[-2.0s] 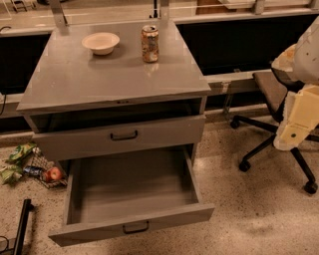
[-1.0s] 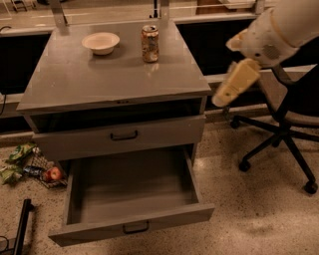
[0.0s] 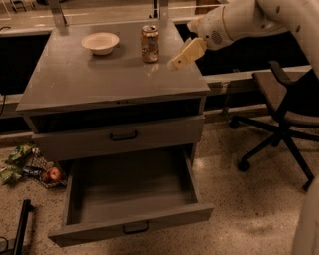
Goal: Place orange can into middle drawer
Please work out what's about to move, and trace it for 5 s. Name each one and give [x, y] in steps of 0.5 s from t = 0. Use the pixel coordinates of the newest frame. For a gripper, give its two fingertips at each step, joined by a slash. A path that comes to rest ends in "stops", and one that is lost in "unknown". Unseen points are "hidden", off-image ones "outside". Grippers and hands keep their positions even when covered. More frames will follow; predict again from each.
orange can: [150, 44] [150, 44] [150, 44] [150, 44] [150, 44] [150, 44] [150, 44] [151, 43] [153, 42] [141, 35] [131, 32]
robot gripper: [171, 67]/[171, 62] [164, 61]/[166, 52] [156, 54]/[160, 43] [150, 49]/[155, 36] [145, 48]/[151, 35] [139, 46]/[146, 34] [133, 46]/[140, 34] [136, 43]/[142, 34] [141, 40]/[145, 34] [130, 31]/[133, 26] [119, 29]/[123, 25]

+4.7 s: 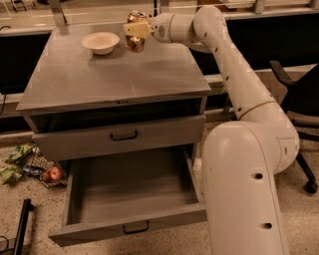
orange can: [136, 32] [129, 33] [122, 36] [117, 42] [111, 47] [111, 66] [107, 72] [100, 91] [93, 112] [89, 129] [90, 150]
robot gripper: [125, 28]/[128, 24] [117, 30]/[120, 25] [110, 33]/[113, 28] [103, 38]/[107, 33] [96, 43]/[100, 37] [96, 63]/[100, 55] [92, 69]/[96, 62] [84, 89]/[88, 80] [76, 111]/[80, 101] [72, 131]/[77, 117] [74, 155]/[78, 138]

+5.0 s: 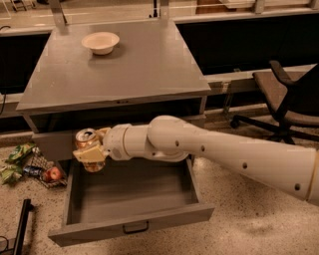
orange can: [90, 150] [91, 157] [97, 172] [105, 186] [107, 187] [105, 188] [103, 194] [104, 194] [105, 193] stops
robot gripper: [74, 155]/[78, 138] [76, 162]/[79, 145] [84, 179]/[86, 161] [94, 195]/[96, 177] [96, 195]/[98, 177] [95, 196]/[97, 178] [94, 202]/[95, 184] [95, 202]/[96, 185] [97, 204]/[101, 178] [101, 209]/[109, 169] [105, 204]/[113, 170]

